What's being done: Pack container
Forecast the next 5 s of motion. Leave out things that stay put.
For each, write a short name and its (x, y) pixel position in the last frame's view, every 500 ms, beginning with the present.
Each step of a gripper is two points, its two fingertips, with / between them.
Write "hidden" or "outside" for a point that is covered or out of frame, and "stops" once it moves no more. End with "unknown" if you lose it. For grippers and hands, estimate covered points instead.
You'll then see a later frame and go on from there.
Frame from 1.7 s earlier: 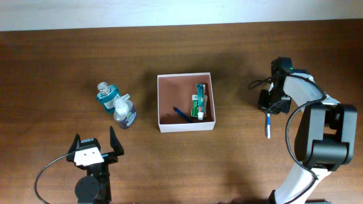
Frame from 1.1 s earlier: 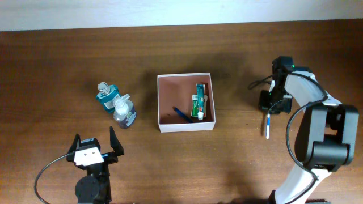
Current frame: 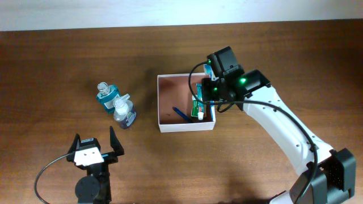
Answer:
blue and white toothbrush: (210, 93) (206, 93) (204, 96) (204, 98) (205, 100) (207, 102) stops
robot's left gripper: (79, 134)/(110, 127) (79, 134)/(110, 127) (79, 134)/(110, 127) (79, 134)/(110, 127) (79, 134)/(110, 127) (79, 134)/(110, 127) (79, 134)/(110, 127) (79, 134)/(110, 127) (79, 134)/(110, 127) (100, 127)/(130, 130) (98, 125)/(131, 134)
robot's right gripper: (208, 89)/(208, 89) (204, 88)/(204, 88) (202, 93)/(202, 93) (202, 97)/(202, 97) (201, 99)/(202, 99) (199, 100)/(204, 99) (211, 82)/(218, 82) (264, 78)/(293, 87) (285, 79)/(313, 92) stops

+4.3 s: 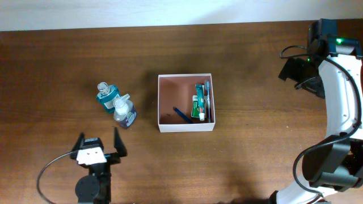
clear soap pump bottle: (124, 112) (124, 112) (124, 112) (124, 112) (124, 112) (124, 112) (124, 112) (125, 112) (126, 112) (126, 112) (130, 96)
robot's left gripper: (84, 133)/(115, 128) (108, 129)/(138, 138) (102, 113)/(133, 116) (109, 109)/(137, 111) (104, 101)/(131, 104) (113, 102)/(135, 107) (116, 101)/(134, 105) (118, 101)/(130, 104) (120, 101)/(128, 103) (120, 101)/(128, 103) (121, 86)/(129, 88)

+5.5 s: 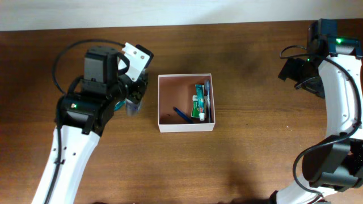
clear soap pump bottle: (133, 96) (134, 86) (155, 84) (168, 82) (173, 80) (174, 81) (171, 83) (169, 84) stops
robot's left gripper: (142, 70)/(144, 71) (148, 60)/(152, 64) (167, 60)/(171, 65) (182, 68)/(184, 73) (188, 71)/(189, 77) (189, 75)/(190, 80) (181, 77)/(182, 82) (181, 69)/(183, 87) (178, 54)/(184, 81) (127, 53)/(150, 64) (96, 76)/(125, 84)

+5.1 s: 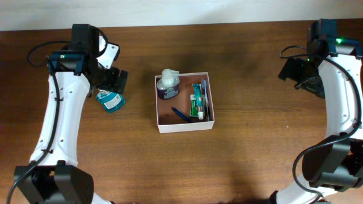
teal mouthwash bottle: (109, 98) (109, 98) (109, 98) (109, 98) (109, 98) (109, 98) (109, 98) (110, 98) (112, 99) (114, 98) (117, 91)
robot's left gripper: (94, 76)/(123, 84) (95, 79)/(121, 90) (93, 85)/(117, 96) (98, 84)/(119, 95) (100, 84)/(118, 95) (102, 88)/(118, 98) (103, 89)/(117, 98) (104, 92)/(118, 101) (106, 92)/(116, 99) (113, 91)/(120, 97) (115, 83)/(124, 87)

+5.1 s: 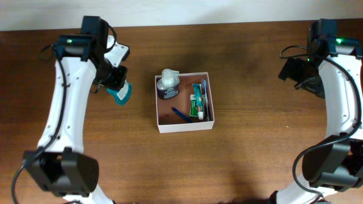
teal mouthwash bottle: (118, 90) (138, 89) (157, 93) (162, 96) (162, 98) (162, 101) stops
robot's left gripper: (113, 82)/(123, 85) (136, 82)/(147, 83) (153, 84)/(165, 84) (156, 90)/(167, 91) (156, 94)/(167, 94) (156, 94)/(167, 94) (157, 97)/(167, 97) (154, 98)/(167, 98) (152, 98)/(168, 98) (152, 96)/(169, 95) (154, 96)/(172, 96)

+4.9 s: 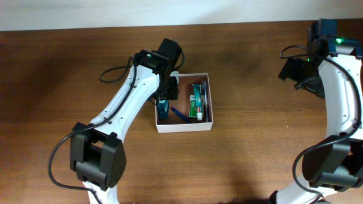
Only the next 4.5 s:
robot's left gripper: (154, 96)/(171, 96) (154, 83)/(172, 83) (89, 73)/(123, 67) (84, 73)/(118, 66) stops
robot's right gripper: (285, 79)/(313, 92) (285, 79)/(313, 92) (285, 79)/(313, 92) (285, 79)/(313, 92) (285, 79)/(313, 92) (298, 68)/(330, 85) (344, 110)/outside (352, 175)/outside (309, 157)/(343, 167) (286, 120)/(315, 124)

